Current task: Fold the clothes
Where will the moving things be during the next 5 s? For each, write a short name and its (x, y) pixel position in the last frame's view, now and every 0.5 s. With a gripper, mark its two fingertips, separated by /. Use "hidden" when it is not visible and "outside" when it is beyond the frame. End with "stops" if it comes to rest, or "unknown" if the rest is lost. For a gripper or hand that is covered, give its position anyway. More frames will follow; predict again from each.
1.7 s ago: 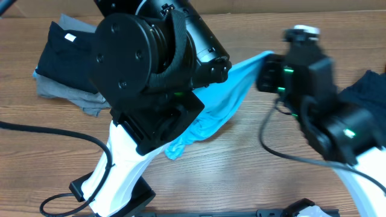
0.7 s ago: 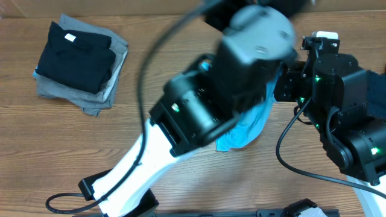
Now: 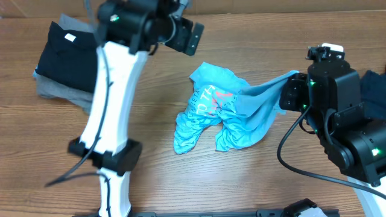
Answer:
light blue printed t-shirt: (229, 108) (230, 109) (230, 105) (228, 96) (222, 86) (197, 79) (178, 99) (219, 58) (231, 38) (214, 61) (213, 84)
robot's left gripper: (167, 29)/(199, 41) (195, 54)/(217, 62) (205, 68)/(220, 76) (207, 69)/(207, 69) (141, 9)/(141, 9) (60, 1)/(60, 1) (1, 17)/(1, 17) outside outside (127, 51)/(127, 51) (120, 127)/(124, 127)
robot's right gripper: (294, 80)/(295, 80) (299, 83)/(299, 83) (299, 86)/(299, 86) (300, 88)/(300, 88) (323, 86)/(323, 87) (341, 85)/(341, 85) (364, 70)/(364, 71) outside (369, 33)/(369, 33) (311, 94)/(312, 94) (290, 121)/(311, 133)

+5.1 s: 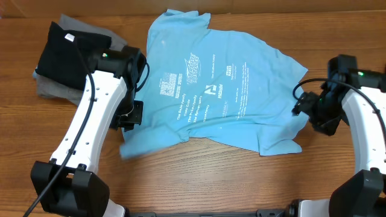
light blue printed t-shirt: (213, 89) (213, 89) (213, 89) (212, 91) (209, 93) (206, 95) (205, 95) (205, 93) (206, 97) stops
robot's left gripper: (117, 131)/(124, 132) (124, 120)/(137, 120) (134, 141)/(147, 140) (114, 161)/(115, 161) (94, 156)/(94, 156) (96, 154)/(96, 154) (96, 154)/(96, 154) (95, 156)/(95, 156) (89, 158)/(96, 154) (95, 127)/(107, 121) (106, 115)/(118, 111)
robot's right gripper: (293, 116)/(314, 129) (290, 135)/(298, 143) (285, 147)/(294, 157) (291, 157)/(291, 157) (289, 146)/(298, 155) (278, 155)/(284, 164) (282, 166)/(282, 166) (306, 146)/(315, 156) (309, 78)/(320, 89) (295, 73)/(305, 82) (301, 73)/(301, 73)

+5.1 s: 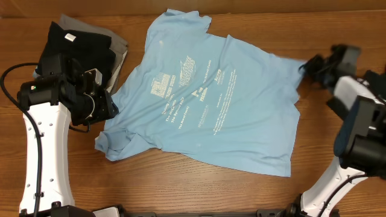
light blue printed t-shirt: (205, 98) (209, 97) (211, 96) (211, 96) (219, 98) (230, 101) stops
robot's left gripper: (106, 115)/(118, 111) (107, 115)/(118, 111) (105, 112)/(118, 108) (105, 111)/(119, 107) (104, 111)/(119, 106) (107, 122)/(122, 117) (137, 157)/(152, 150) (140, 164)/(153, 160) (136, 164)/(149, 161) (142, 163)/(145, 162) (139, 160)/(149, 159)
robot's right gripper: (310, 60)/(311, 60) (335, 31)/(349, 45) (316, 93)/(330, 105) (298, 127)/(306, 134) (324, 141)/(324, 141) (327, 117)/(337, 131) (334, 107)/(346, 125) stops

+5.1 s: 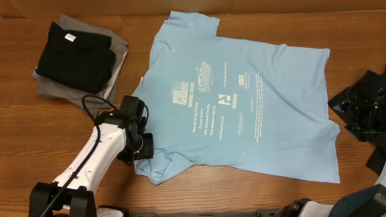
light blue printed t-shirt: (230, 101) (230, 101) (232, 99) (232, 99) (232, 99) (232, 97) (230, 94) (229, 85) stops
robot's left gripper: (139, 157)/(150, 156) (143, 164)/(143, 164) (125, 141)/(125, 141) (125, 137)/(125, 137) (125, 136)/(125, 136) (125, 137)/(125, 137) (126, 130)/(126, 130) (132, 95)/(133, 95) (131, 84)/(135, 84) (124, 105)/(142, 104) (129, 126)/(145, 124)
robot's right gripper: (333, 108)/(345, 126) (333, 108)/(345, 126) (328, 122)/(340, 142) (330, 160)/(337, 176) (335, 176)/(338, 192) (331, 183)/(331, 183) (347, 146)/(347, 146) (347, 118)/(347, 118) (350, 119)/(350, 122) (345, 124)/(348, 146) (311, 117)/(319, 133)

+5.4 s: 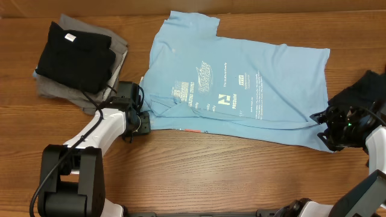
robot's left gripper: (135, 130)/(145, 129) (128, 119)/(156, 115) (126, 116)/(148, 113) (139, 101)/(154, 99) (149, 107)/(149, 107) (152, 92)/(152, 92) (160, 70)/(160, 70) (157, 67)/(169, 64) (131, 105)/(150, 103) (129, 125)/(130, 125) (117, 125)/(123, 122)
robot's right gripper: (310, 117)/(318, 134) (309, 117)/(318, 137) (308, 117)/(319, 138) (309, 116)/(320, 137) (309, 117)/(319, 137) (309, 117)/(319, 137) (310, 117)/(320, 136) (310, 117)/(320, 136) (310, 120)/(321, 141) (310, 122)/(322, 143) (308, 126)/(320, 146)

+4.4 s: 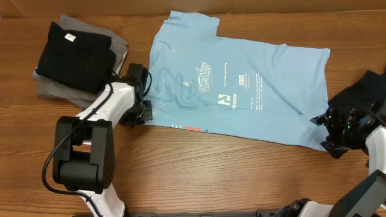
light blue printed t-shirt: (229, 84) (229, 84) (229, 84) (229, 84) (220, 90) (213, 94) stops
robot's left gripper: (137, 122)/(137, 122) (112, 128)/(112, 127) (133, 124)/(143, 120) (127, 117)/(140, 113) (130, 130)/(130, 130) (110, 136)/(113, 134) (109, 137)/(119, 132) (101, 129)/(115, 122) (98, 125)/(114, 117) (117, 113)/(137, 111) (133, 108)/(150, 107)
robot's right gripper: (310, 121)/(322, 143) (307, 127)/(319, 147) (308, 127)/(320, 146) (308, 126)/(321, 146) (308, 127)/(320, 146) (308, 118)/(318, 130) (297, 127)/(309, 139) (301, 133)/(304, 136) (302, 128)/(310, 135) (304, 135)/(305, 137) (306, 132)/(307, 134)

